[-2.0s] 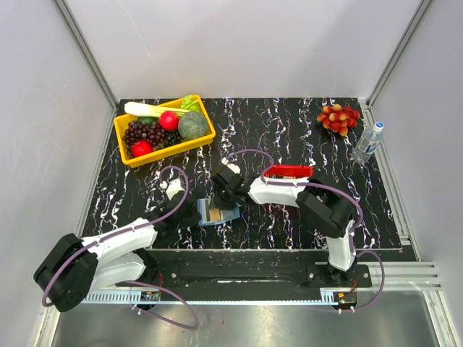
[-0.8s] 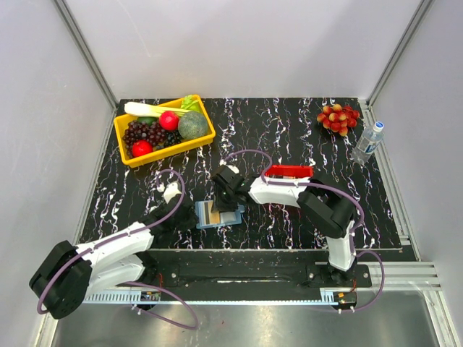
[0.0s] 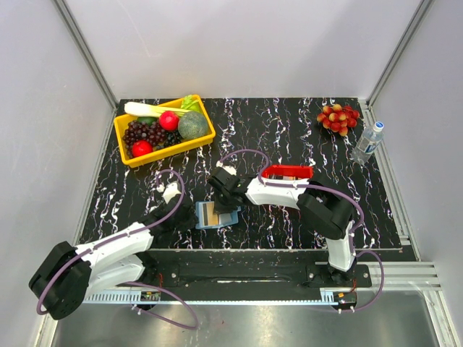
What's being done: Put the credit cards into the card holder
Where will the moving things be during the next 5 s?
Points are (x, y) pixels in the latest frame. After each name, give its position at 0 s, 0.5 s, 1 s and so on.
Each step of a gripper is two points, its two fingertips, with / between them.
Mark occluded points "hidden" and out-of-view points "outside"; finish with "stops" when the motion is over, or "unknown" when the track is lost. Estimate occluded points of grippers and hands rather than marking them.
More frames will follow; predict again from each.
red bin of cards: (287, 184) (287, 184) (287, 184) (287, 184) (287, 184) (287, 184) (287, 184) (287, 184) (289, 190) (290, 194) (291, 194)
robot's left gripper: (196, 218)/(196, 218) (195, 218)/(195, 218) (194, 218)/(194, 218) (194, 216)/(194, 216) (194, 215)/(194, 215) (196, 212)/(196, 212) (199, 208)/(199, 208) stops
robot's right gripper: (215, 212)/(216, 212) (209, 214)/(213, 214) (210, 212)/(214, 212) (214, 197)/(220, 198) (260, 165)/(267, 167) (292, 178)/(300, 180) (292, 181)/(300, 183) (269, 179)/(275, 180) (268, 198)/(272, 198) (283, 199)/(290, 199) (294, 190)/(305, 190)

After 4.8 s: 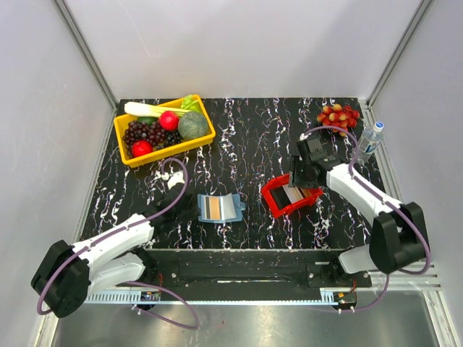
red bin of cards: (291, 194) (291, 193) (286, 192) (283, 192) (282, 192) (282, 192) (284, 192) (280, 192) stops
robot's left gripper: (198, 210)/(198, 210) (199, 209)/(199, 209) (199, 209)/(199, 209) (200, 209)/(200, 209) (200, 209)/(200, 209) (200, 209)/(200, 209) (201, 209)/(201, 209) (201, 210)/(201, 210) (201, 210)/(201, 210) (186, 207)/(200, 203) (216, 182)/(230, 179)
robot's right gripper: (291, 185)/(302, 186) (294, 190)/(304, 190) (293, 189)/(294, 189) (291, 186)/(291, 186) (286, 189)/(286, 189) (284, 187)/(289, 187) (285, 189)/(296, 189) (285, 188)/(290, 189) (281, 188)/(283, 188) (285, 185)/(290, 186) (284, 185)/(292, 185)

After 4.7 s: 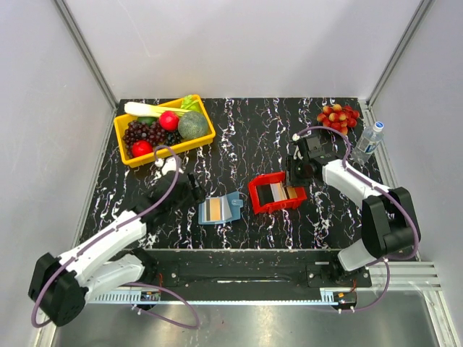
red bin of cards: (277, 192) (278, 192) (282, 192) (284, 192) stops
robot's left gripper: (190, 196)/(205, 192) (234, 174)/(248, 172) (244, 193)/(258, 193) (255, 196)/(260, 196) (258, 196)/(260, 196) stops
robot's right gripper: (285, 185)/(292, 185) (283, 185)/(293, 185) (285, 184)/(295, 184) (286, 187)/(296, 188) (287, 186)/(289, 186) (276, 184)/(283, 185) (273, 188)/(279, 190) (269, 187)/(276, 189) (275, 183)/(287, 184) (269, 191)/(285, 189) (273, 189)/(284, 189)

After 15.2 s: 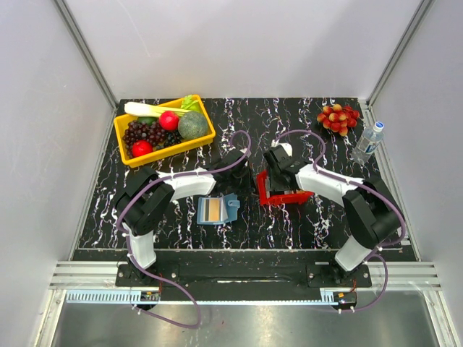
robot's right gripper: (273, 187)/(283, 186) (274, 187)/(289, 186) (273, 186)/(284, 186) (277, 182)/(289, 182) (278, 182)/(290, 183) (270, 183)/(281, 185) (262, 186)/(274, 188) (263, 183)/(275, 186) (265, 185)/(280, 187) (274, 181)/(291, 184) (275, 182)/(293, 183)

